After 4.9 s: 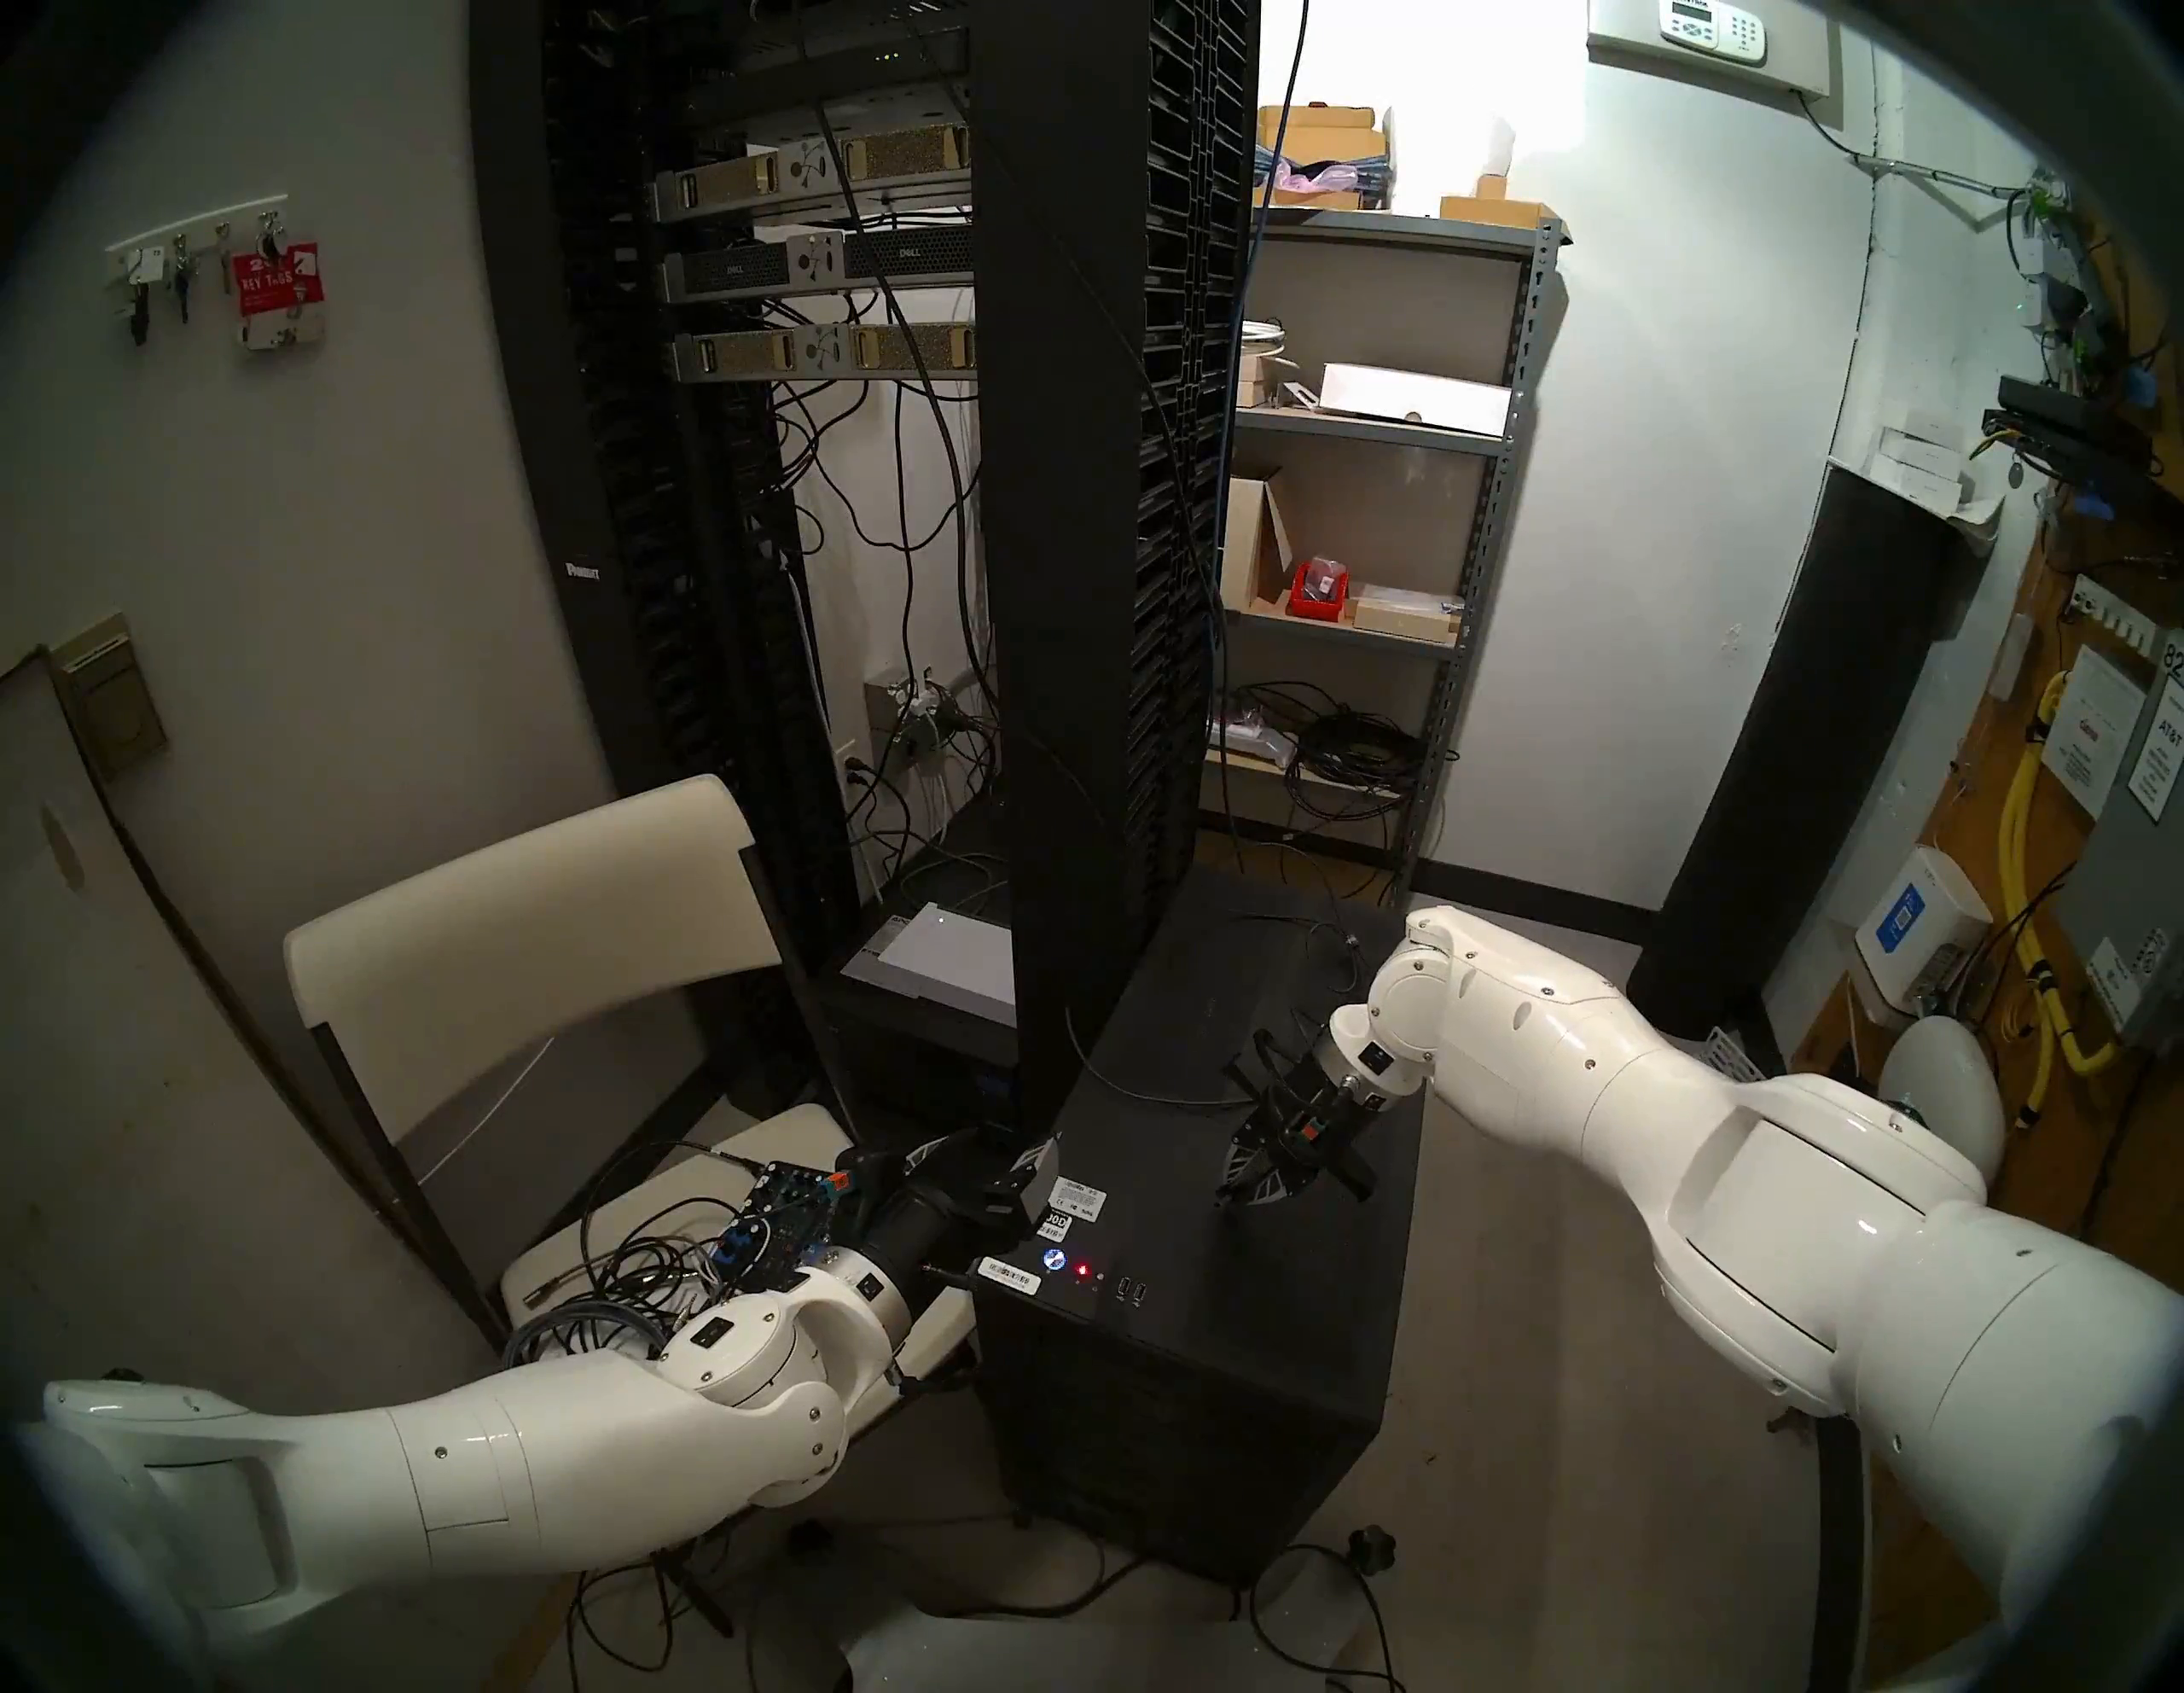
robot's left gripper: (974, 1128)/(1050, 1131) (975, 1127)/(1052, 1129) (977, 1123)/(1053, 1125) (982, 1121)/(1058, 1124) (987, 1125)/(1063, 1129) (993, 1128)/(1069, 1134) (1023, 1134)/(1099, 1157) (1118, 1171)/(1191, 1224) (1174, 1149)/(1246, 1218) (1179, 1162)/(1240, 1241) (1199, 1153)/(1253, 1235)
robot's right gripper: (1219, 1179)/(1237, 1196) (1219, 1190)/(1244, 1214) (1217, 1182)/(1263, 1228) (1229, 1177)/(1279, 1244) (1211, 1147)/(1245, 1237) (1201, 1138)/(1197, 1194) (1210, 1146)/(1189, 1173) (1281, 1090)/(1246, 1109) (1330, 1090)/(1285, 1104) (1354, 1101)/(1300, 1109) (1354, 1098)/(1299, 1105)

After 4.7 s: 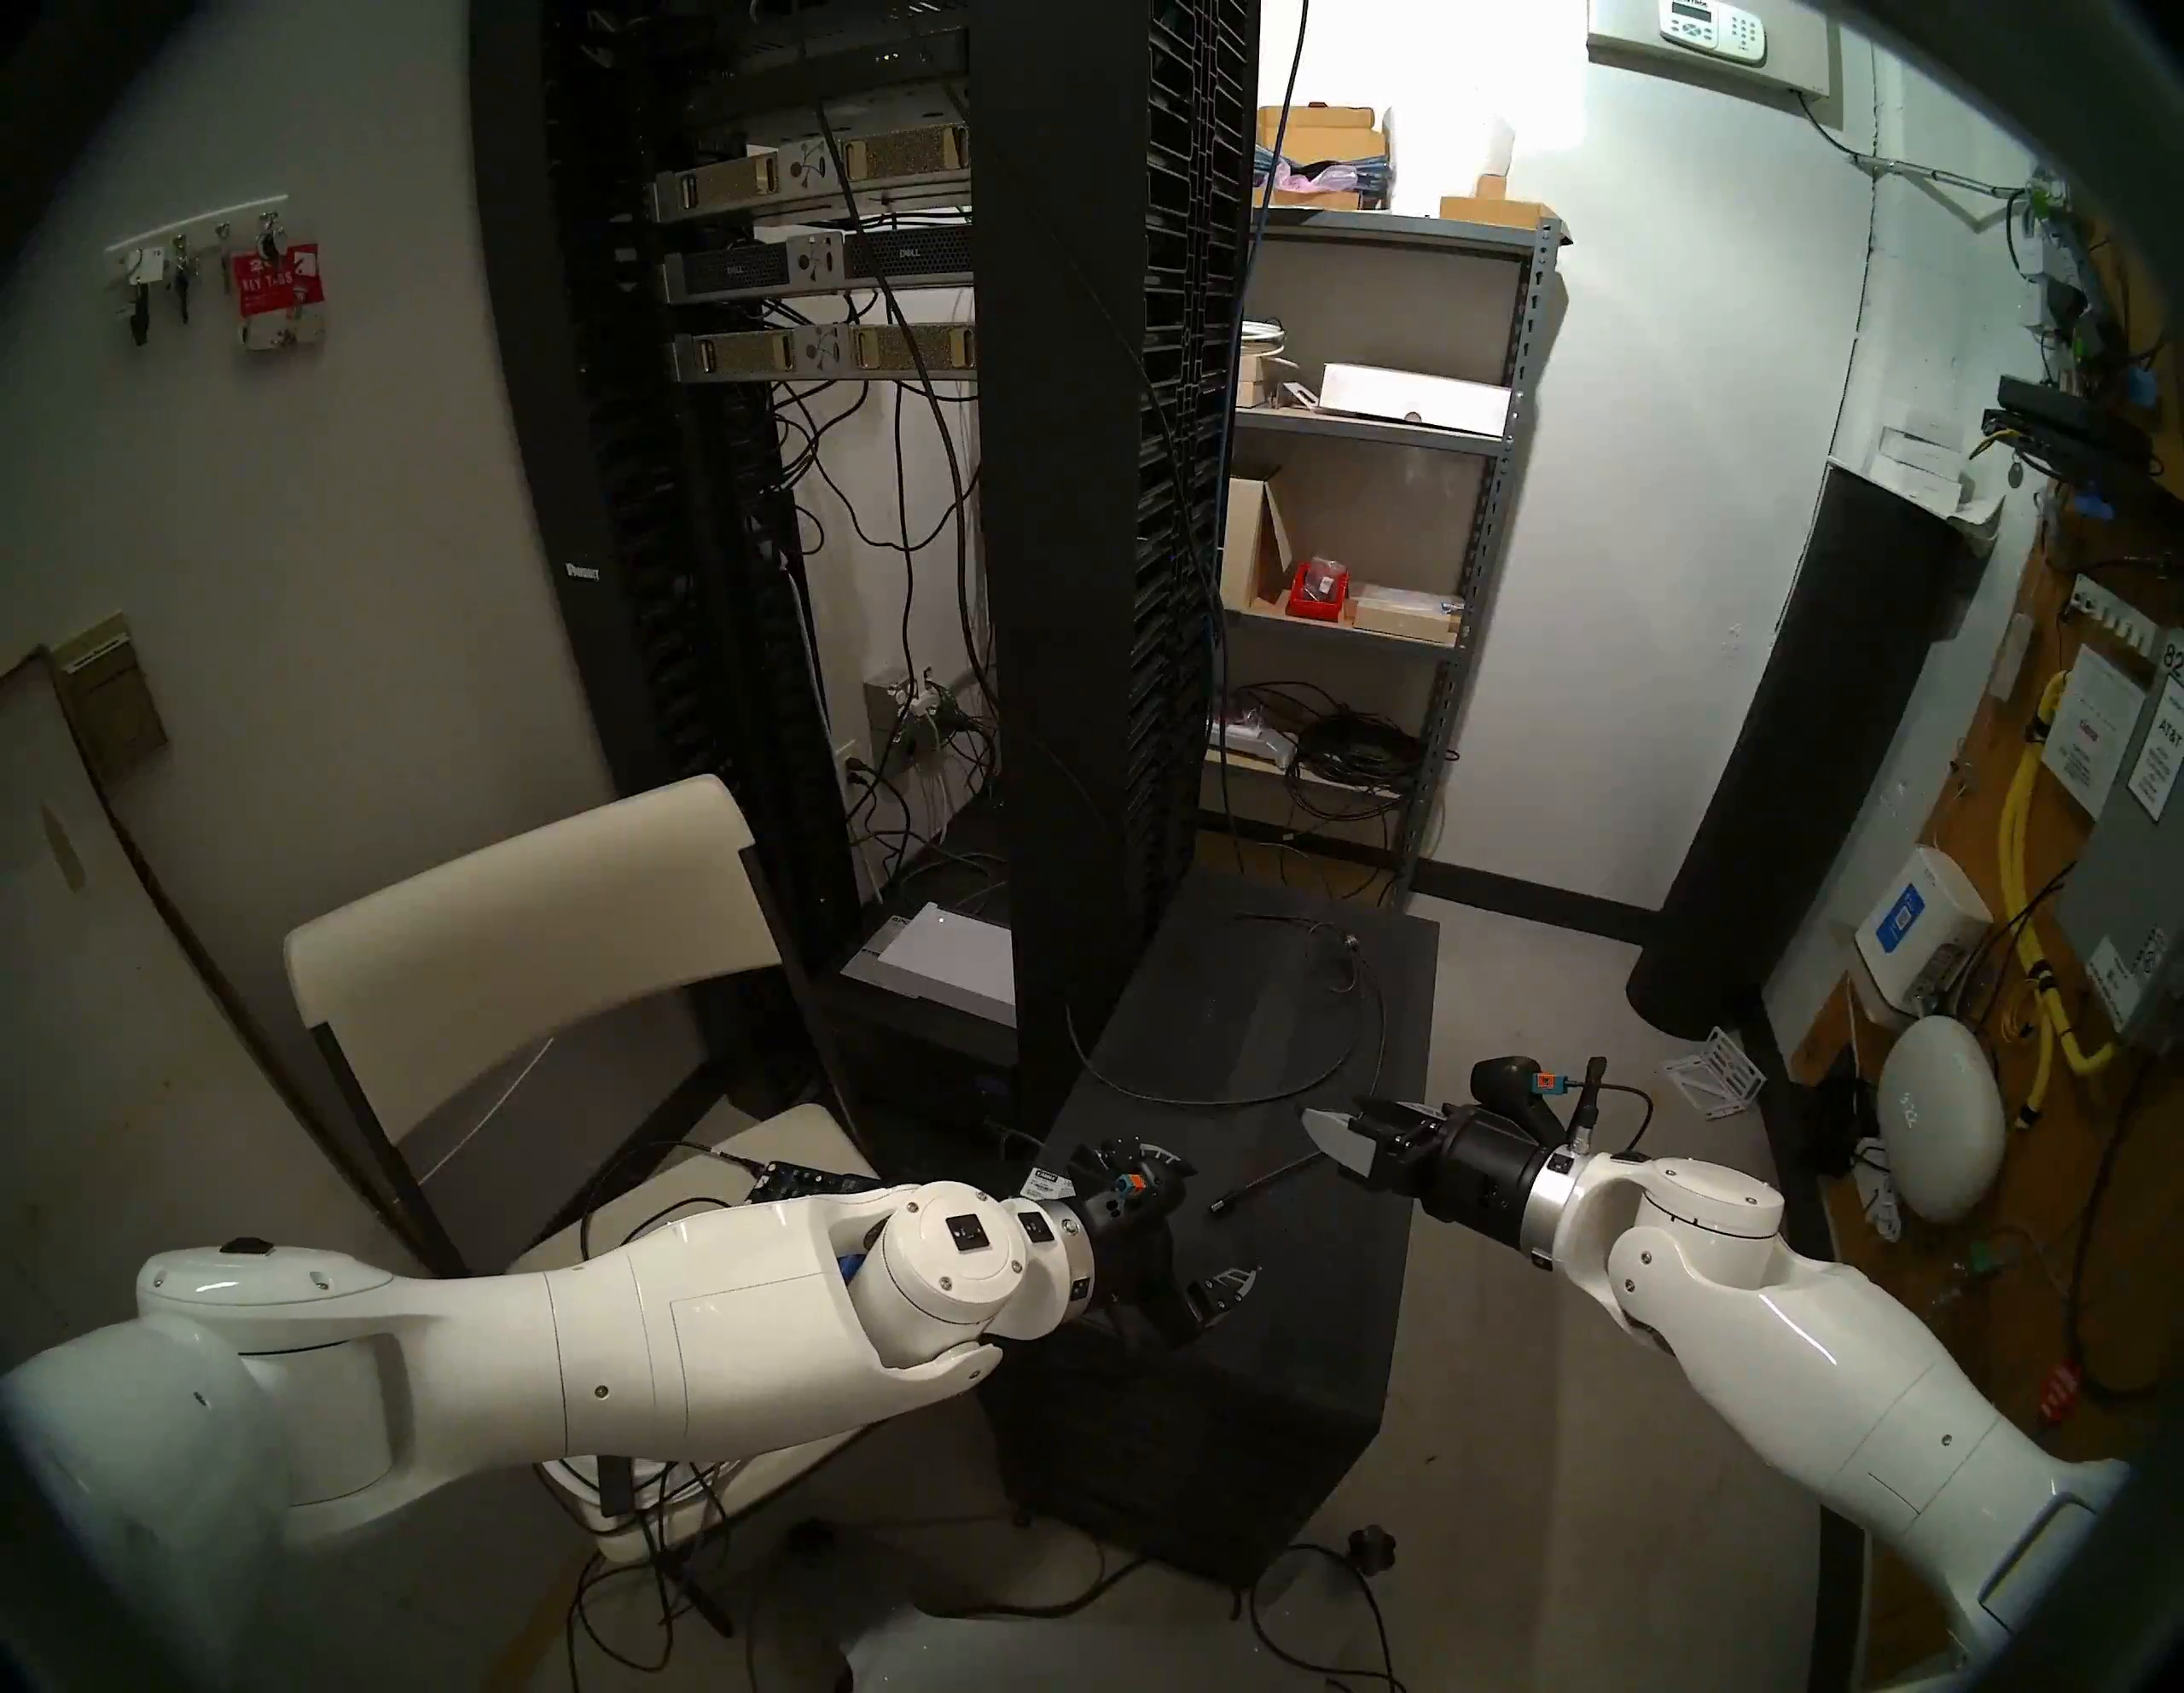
robot's left gripper: (1192, 1170)/(1250, 1254) (1202, 1143)/(1252, 1220) (1215, 1157)/(1253, 1224) (1209, 1159)/(1242, 1218) (1202, 1169)/(1231, 1220) (1213, 1188)/(1234, 1226) (1211, 1184)/(1233, 1222) (1228, 1196)/(1237, 1210) (1223, 1173)/(1227, 1177) (1193, 1198)/(1198, 1201) (1215, 1224)/(1219, 1226)
robot's right gripper: (1353, 1102)/(1298, 1109) (1357, 1097)/(1302, 1103) (1365, 1099)/(1311, 1106) (1365, 1100)/(1311, 1106) (1364, 1100)/(1311, 1107) (1363, 1101)/(1310, 1108) (1364, 1104)/(1311, 1111) (1359, 1104)/(1306, 1111) (1357, 1165)/(1299, 1191) (1358, 1185)/(1305, 1196) (1307, 1175)/(1266, 1166)

